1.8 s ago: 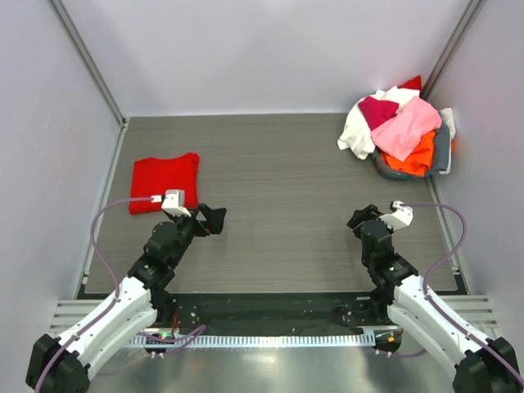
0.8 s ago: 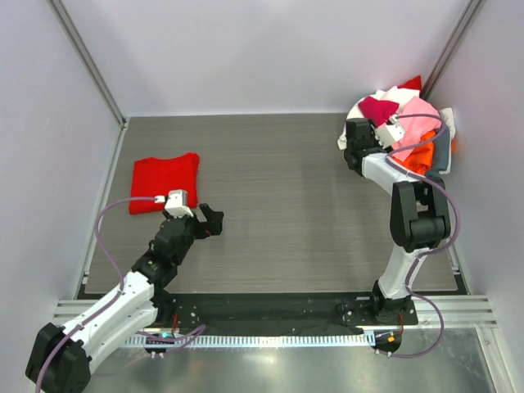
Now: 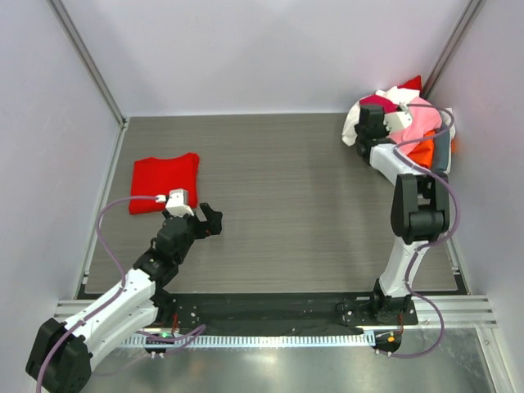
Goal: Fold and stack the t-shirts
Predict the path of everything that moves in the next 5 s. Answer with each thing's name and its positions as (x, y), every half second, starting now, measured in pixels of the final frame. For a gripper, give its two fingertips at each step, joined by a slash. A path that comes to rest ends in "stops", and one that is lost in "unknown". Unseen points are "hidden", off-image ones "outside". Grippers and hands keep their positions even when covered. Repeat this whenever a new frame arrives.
white t-shirt with black print: (370, 120) (344, 132) (311, 153) (281, 196) (274, 224) (277, 224) stops
magenta t-shirt: (378, 109) (368, 121) (353, 140) (339, 151) (333, 151) (333, 151) (333, 151) (335, 157) (344, 120) (422, 117) (422, 120)
robot's right gripper: (367, 125)/(368, 125) (402, 39)/(402, 39) (328, 35)/(328, 35) (339, 171)/(339, 171) (337, 210)/(348, 226) (347, 170)/(369, 185) (327, 154)/(350, 162) (341, 153)/(343, 154) (349, 129)/(353, 131) (388, 81)/(411, 101) (358, 178)/(378, 194)

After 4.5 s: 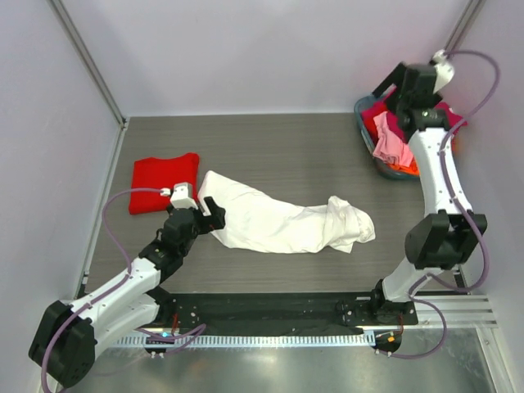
white t-shirt with black print: (278, 223) (278, 223) (278, 223) (278, 223) (278, 223) (277, 221) (271, 227) (265, 232) stops
robot's left gripper: (198, 213)/(223, 208) (195, 220)/(219, 212) (192, 228)/(208, 220) (191, 236)/(204, 230) (204, 223)/(211, 219) (202, 214)/(202, 214) (173, 183)/(173, 183) (164, 192)/(164, 192) (166, 204)/(166, 204) (170, 202)/(170, 202) (200, 216)/(200, 216)
robot's right gripper: (381, 91)/(405, 110) (353, 183)/(374, 198) (333, 215)/(349, 222) (342, 214)/(359, 221) (347, 220)/(352, 223) (353, 212)/(354, 212) (369, 177)/(370, 177) (341, 188)/(359, 197) (338, 231)/(353, 239) (326, 247)/(340, 254) (325, 229)/(335, 234)

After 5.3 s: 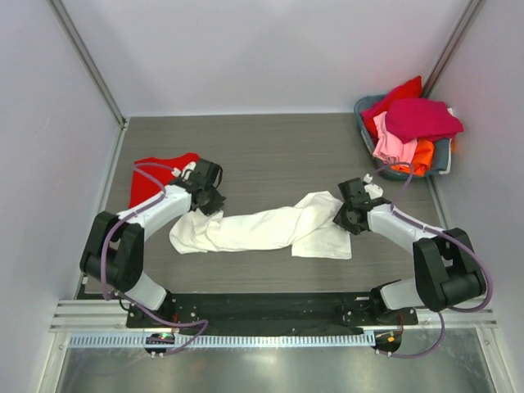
white t-shirt with black print: (265, 229) (277, 223) (254, 216) (246, 218) (244, 220) (243, 220) (243, 220) (246, 212) (255, 193) (273, 207) (278, 221)
folded red t-shirt: (165, 183) (165, 183) (154, 186) (140, 189) (134, 190) stops
robot's left gripper: (221, 208)/(221, 208) (229, 184)/(229, 184) (185, 185)/(185, 185) (176, 194)/(176, 194) (177, 181)/(177, 181) (167, 189)/(167, 189) (162, 191)/(162, 191) (161, 194)/(162, 194) (151, 164)/(151, 164) (168, 211)/(168, 211) (182, 223)/(182, 223)
robot's right gripper: (339, 223)/(347, 228) (351, 223)/(356, 227) (316, 220)/(321, 223) (319, 212)/(325, 216) (327, 216)/(342, 223) (320, 243)/(331, 248) (315, 248)/(324, 252) (318, 222)/(318, 222) (387, 131)/(387, 131) (389, 181)/(389, 181) (377, 200)/(377, 200)

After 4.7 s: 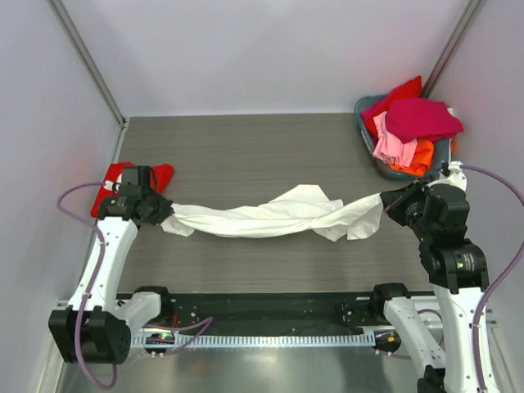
white t-shirt with black print: (278, 217) (277, 223) (273, 223) (273, 223) (273, 223) (273, 223) (274, 222) (271, 197) (280, 193) (295, 249) (263, 234)
robot's left gripper: (172, 212)/(172, 212) (184, 218)/(189, 213) (179, 216)/(189, 207) (176, 242)/(181, 236) (176, 249)/(181, 243) (181, 237)/(181, 237) (178, 230)/(178, 230) (166, 189)/(166, 189) (136, 145)/(136, 144) (39, 188)/(39, 188) (153, 173)/(153, 173)
robot's right gripper: (383, 194)/(383, 194) (376, 198)/(376, 198) (373, 199)/(373, 199) (370, 203)/(370, 203) (368, 207)/(368, 207) (367, 207)/(367, 207) (364, 205)/(364, 205) (363, 156)/(363, 156) (409, 110)/(409, 110) outside (374, 98)/(374, 98)

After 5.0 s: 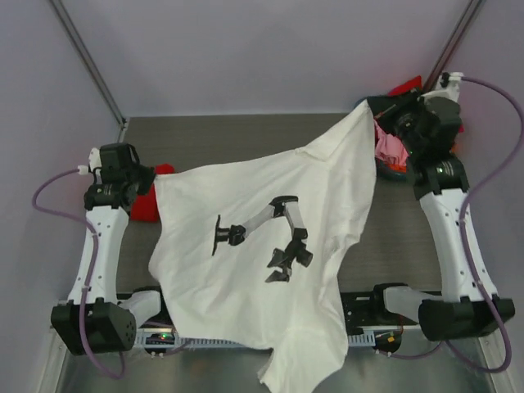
white t-shirt with black print: (263, 244) (258, 88) (266, 131) (272, 162) (273, 175) (273, 178) (273, 175) (273, 171) (273, 168) stops
robot's left gripper: (153, 173)/(153, 173) (120, 59)/(120, 59) (173, 154)/(173, 154) (184, 203)/(184, 203) (177, 220)/(177, 220) (178, 228)/(178, 228) (175, 211)/(175, 211) (175, 197)/(175, 197) (180, 187)/(180, 187) (179, 182)/(179, 182) (178, 174)/(178, 174)
robot's right gripper: (374, 98)/(374, 98) outside (367, 139)/(367, 139) (361, 198)/(361, 198) (372, 216)/(372, 216) (367, 216)/(367, 216) (368, 186)/(368, 186) (365, 165)/(365, 165) (362, 154)/(362, 154) (361, 146)/(361, 146) (361, 143)/(361, 143)

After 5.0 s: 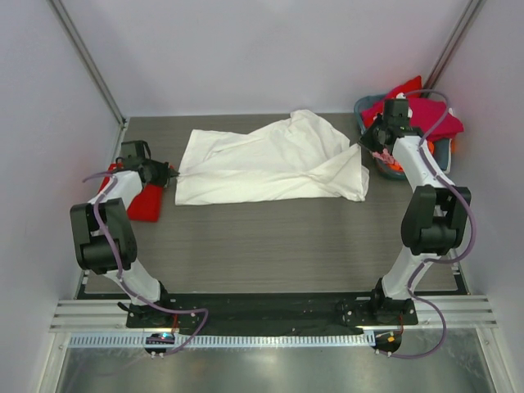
robot's left gripper: (177, 174)/(177, 174) (183, 171)/(184, 168) (179, 185)/(185, 170) (185, 215)/(190, 202) (185, 212)/(187, 202) (183, 207)/(185, 199) (185, 197)/(185, 197) (176, 201)/(176, 201) stops
robot's right gripper: (361, 143)/(361, 143) (353, 136)/(367, 146) (354, 170)/(366, 180) (353, 194)/(360, 203) (360, 192)/(362, 196) (363, 188)/(368, 194) (361, 185)/(370, 196) (365, 191)/(369, 196) (364, 187)/(375, 201) (356, 191)/(363, 202) (364, 196)/(364, 196)

